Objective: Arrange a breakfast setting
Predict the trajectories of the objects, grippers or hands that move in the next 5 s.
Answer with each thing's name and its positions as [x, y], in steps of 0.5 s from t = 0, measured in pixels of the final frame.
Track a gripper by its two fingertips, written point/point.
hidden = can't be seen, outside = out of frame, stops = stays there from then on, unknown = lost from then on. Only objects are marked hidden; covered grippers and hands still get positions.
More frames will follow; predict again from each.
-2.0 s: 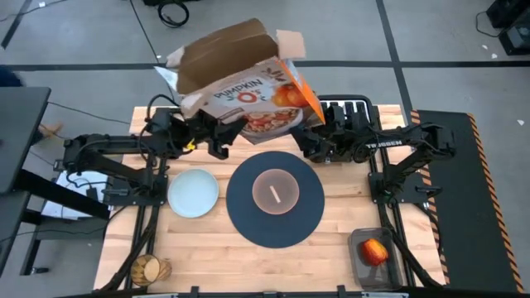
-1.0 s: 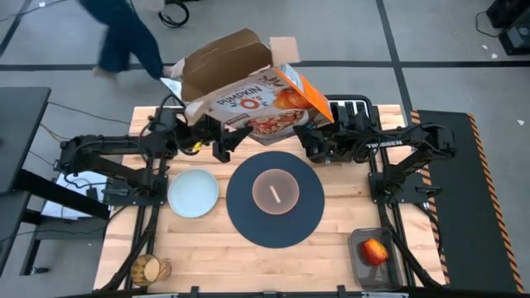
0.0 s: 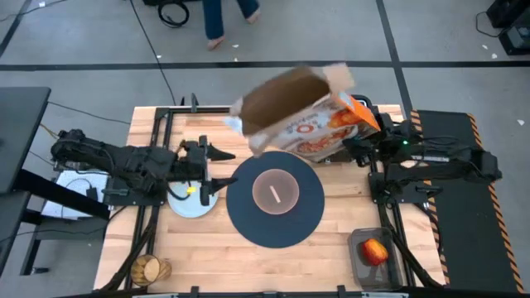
orange and white cereal box: [305, 114] [320, 142] [325, 154] [325, 154] [325, 154] [326, 156] [327, 161] [324, 167] [321, 167] [316, 166] [313, 165]
robot's left gripper: [237, 157]/[239, 178] [237, 174]/[244, 194] [241, 189]/[251, 206] [243, 194]/[254, 209] [234, 181]/[247, 193] [245, 177]/[258, 188] [245, 168]/[259, 179] [249, 170]/[263, 180] [251, 172]/[264, 184] [252, 174]/[264, 186] [261, 176]/[272, 190]
robot's right gripper: [343, 137]/[336, 116] [360, 152]/[350, 132] [363, 159]/[353, 141] [361, 158]/[353, 141] [355, 158]/[350, 142] [356, 161]/[352, 145] [358, 166]/[355, 150] [356, 170]/[352, 154] [353, 168]/[349, 153] [347, 165]/[344, 150] [341, 168]/[337, 153]

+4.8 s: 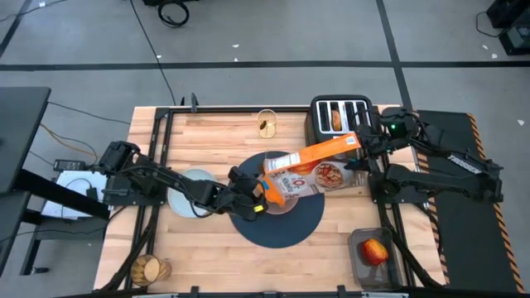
orange and white cereal box: [313, 166] [312, 165] [311, 163] [311, 161] [310, 157] [310, 156] [313, 160] [318, 164] [325, 166] [338, 169] [329, 170]
robot's left gripper: [260, 174]/[271, 188] [261, 178]/[271, 193] [263, 177]/[273, 191] [264, 181]/[272, 197] [267, 179]/[273, 195] [271, 184]/[276, 200] [270, 186]/[275, 202] [272, 190]/[277, 207] [269, 191]/[273, 208] [269, 189]/[274, 206] [281, 187]/[285, 204]
robot's right gripper: [342, 167]/[339, 152] [342, 167]/[338, 152] [340, 164]/[336, 148] [341, 163]/[337, 146] [341, 161]/[337, 144] [340, 160]/[337, 143] [342, 163]/[338, 147] [349, 167]/[344, 150] [357, 168]/[351, 151] [369, 172]/[363, 155] [361, 172]/[355, 155]

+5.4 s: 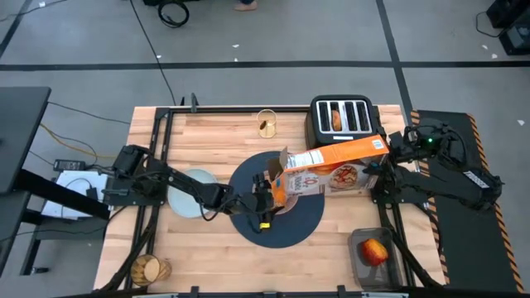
orange and white cereal box: [329, 166] [328, 166] [328, 165] [326, 165] [324, 167] [323, 169] [328, 169] [342, 167] [353, 153] [364, 126] [352, 117]
robot's left gripper: [283, 187]/[286, 205] [283, 187]/[283, 195] [282, 189]/[282, 190] [282, 190]/[282, 192] [279, 195]/[279, 204] [265, 200]/[267, 210] [253, 187]/[259, 198] [256, 185]/[262, 196] [270, 170]/[276, 183] [289, 149]/[294, 168] [292, 148]/[296, 167]
robot's right gripper: [361, 171]/[355, 153] [360, 169]/[354, 152] [359, 167]/[354, 151] [357, 167]/[353, 151] [355, 168]/[351, 153] [354, 171]/[350, 155] [355, 172]/[350, 156] [373, 171]/[366, 153] [390, 163]/[382, 142] [395, 145]/[386, 123] [380, 142]/[372, 121]

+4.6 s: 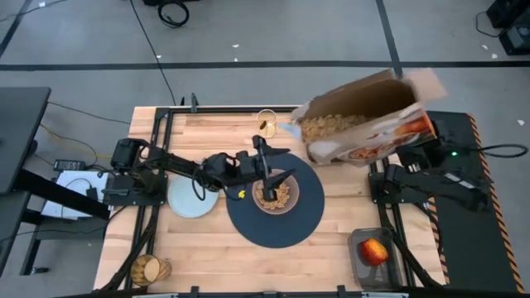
orange and white cereal box: [366, 120] [349, 117] [330, 123] [313, 129] [313, 133] [310, 144] [293, 147] [268, 143] [231, 116] [203, 107] [180, 102]
robot's left gripper: [291, 149]/[295, 168] [294, 143]/[299, 163] [303, 140]/[307, 162] [304, 139]/[308, 158] [304, 142]/[307, 156] [297, 147]/[300, 162] [262, 152]/[266, 165] [234, 150]/[239, 162] [201, 126]/[211, 133] [189, 124]/[201, 125] [177, 127]/[188, 125]
robot's right gripper: [395, 142]/[386, 120] [375, 142]/[367, 122] [361, 146]/[354, 125] [349, 149]/[343, 129] [347, 151]/[340, 129] [349, 161]/[339, 135] [344, 163]/[333, 139] [342, 170]/[328, 147] [340, 175]/[326, 152] [339, 176]/[324, 155] [336, 185]/[320, 165]

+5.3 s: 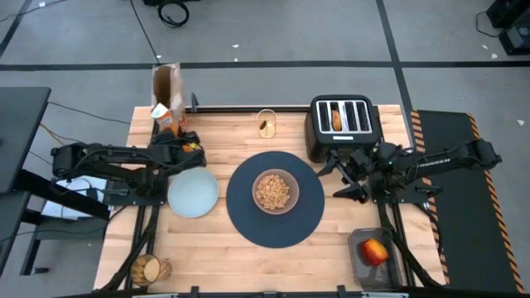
light blue plate: [193, 193] [193, 193] [193, 193] [193, 193] [193, 193] [193, 193] [193, 193] [193, 193] [193, 193] [197, 195] [229, 207]
robot's left gripper: [171, 130]/[180, 127] [166, 133]/[178, 129] [172, 141]/[189, 139] [174, 143]/[190, 143] [189, 166]/[204, 169] [208, 207]/[219, 216] [213, 214]/[223, 227] [202, 206]/[212, 214] [204, 205]/[210, 209] [212, 212]/[212, 213] [219, 231]/[219, 232]
robot's right gripper: [331, 194]/[316, 175] [325, 216]/[311, 196] [324, 215]/[312, 196] [323, 214]/[312, 195] [323, 213]/[312, 194] [316, 208]/[310, 186] [317, 208]/[311, 186] [314, 214]/[309, 194] [315, 222]/[308, 202] stops

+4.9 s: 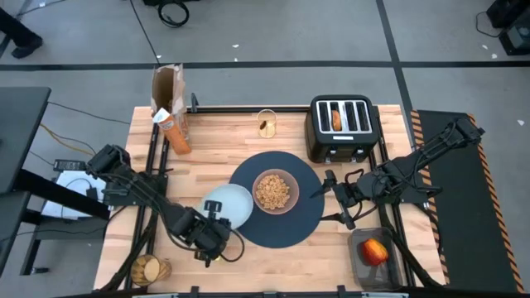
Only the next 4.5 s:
light blue plate: [228, 207] [235, 209] [238, 212] stops
slice of toast: [336, 120] [336, 120] [336, 120] [336, 120] [336, 120] [336, 120] [336, 120] [336, 120] [338, 118] [341, 109]
robot's left gripper: [220, 230]/[220, 231] [224, 231]/[224, 232] [226, 235]/[225, 238] [227, 234]/[226, 239] [247, 219]/[248, 224] [253, 211]/[254, 216] [257, 204]/[259, 208] [257, 205]/[259, 210] [257, 206]/[259, 211] [258, 202]/[259, 207]
robot's right gripper: [317, 219]/[310, 198] [308, 220]/[301, 199] [299, 222]/[291, 204] [306, 217]/[299, 196] [319, 217]/[320, 195] [335, 151]/[348, 135] [330, 122]/[347, 116] [330, 120]/[342, 118] [334, 119]/[341, 118] [339, 105]/[346, 104]

